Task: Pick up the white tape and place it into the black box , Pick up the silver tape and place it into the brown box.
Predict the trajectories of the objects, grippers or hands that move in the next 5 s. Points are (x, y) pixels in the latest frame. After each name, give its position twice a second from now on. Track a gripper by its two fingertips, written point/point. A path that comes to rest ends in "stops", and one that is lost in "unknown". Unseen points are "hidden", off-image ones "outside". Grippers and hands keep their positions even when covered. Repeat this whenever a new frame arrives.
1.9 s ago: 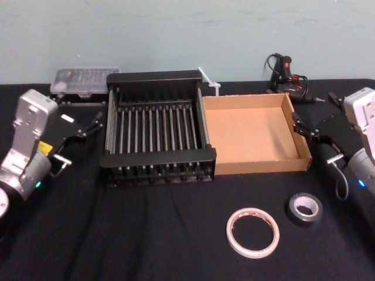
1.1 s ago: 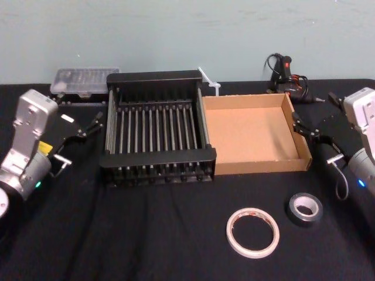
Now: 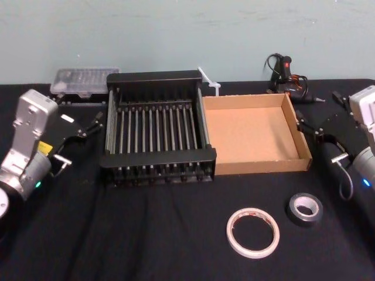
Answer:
robot's right gripper: (303, 113)/(338, 96) (311, 119)/(346, 102) (321, 142)/(356, 124) (322, 179)/(355, 161) (318, 195)/(349, 178) (313, 202)/(343, 187) (307, 205)/(337, 190) (306, 204)/(334, 190) (306, 205)/(334, 191) (306, 205)/(335, 191) (311, 202)/(329, 193)

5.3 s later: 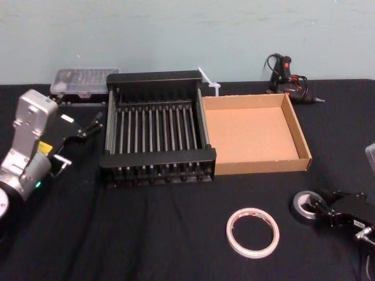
silver tape roll: (308, 207) (309, 207) (309, 203) (308, 186) (307, 161) (285, 144) (259, 128) (236, 114) (229, 110) (221, 106) (236, 108)
robot's right gripper: (316, 200)/(325, 195) (319, 199)/(324, 197) (318, 197)/(323, 194) (321, 178)/(326, 176) (319, 154)/(325, 151) (301, 133)/(307, 131) (273, 116)/(278, 114) (238, 103)/(242, 100) (208, 101)/(212, 98) (220, 96)/(224, 93) (243, 99)/(247, 97)

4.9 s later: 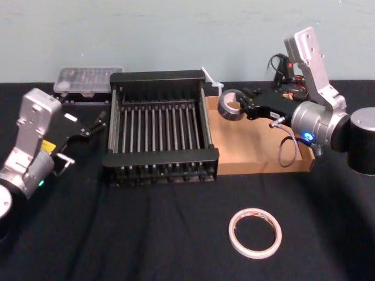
silver tape roll: (233, 105) (245, 119) (248, 130) (246, 138) stops
robot's right gripper: (240, 96)/(244, 94) (252, 112)/(257, 110) (255, 116)/(260, 114) (249, 117)/(262, 111) (243, 119)/(268, 108) (243, 120)/(269, 108) (251, 132)/(278, 119) (263, 163)/(289, 145) (262, 199)/(286, 176) (260, 214)/(283, 190) (257, 217)/(280, 194)

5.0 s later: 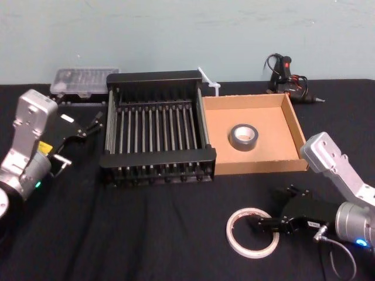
white tape roll: (253, 233) (254, 233) (254, 233) (255, 234) (255, 234) (255, 234) (257, 232) (258, 230) (259, 224) (260, 199) (261, 163)
robot's right gripper: (257, 217)/(280, 194) (257, 220)/(279, 197) (257, 222)/(279, 200) (257, 223)/(279, 200) (257, 223)/(279, 200) (260, 218)/(274, 204) (267, 213)/(271, 209) (268, 213)/(271, 210) (268, 209)/(271, 206) (273, 184)/(276, 181) (279, 149)/(283, 147)

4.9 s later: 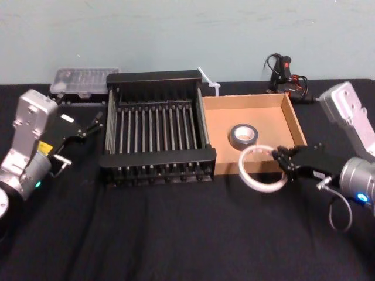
white tape roll: (264, 169) (250, 139) (231, 126) (215, 123) (199, 121) (184, 119) (187, 141) stops
robot's right gripper: (280, 154)/(283, 152) (270, 125)/(274, 124) (248, 111)/(251, 109) (225, 109)/(228, 107) (208, 108)/(211, 106) (200, 104)/(203, 102) (199, 105)/(205, 101) (192, 110)/(210, 97) (188, 113)/(214, 95) (214, 96)/(243, 78) (252, 120)/(285, 100)

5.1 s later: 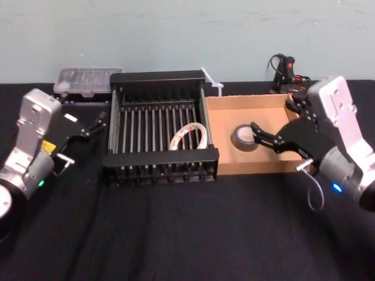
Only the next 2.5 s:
robot's right gripper: (255, 124)/(288, 105) (261, 139)/(294, 120) (265, 136)/(298, 118) stops

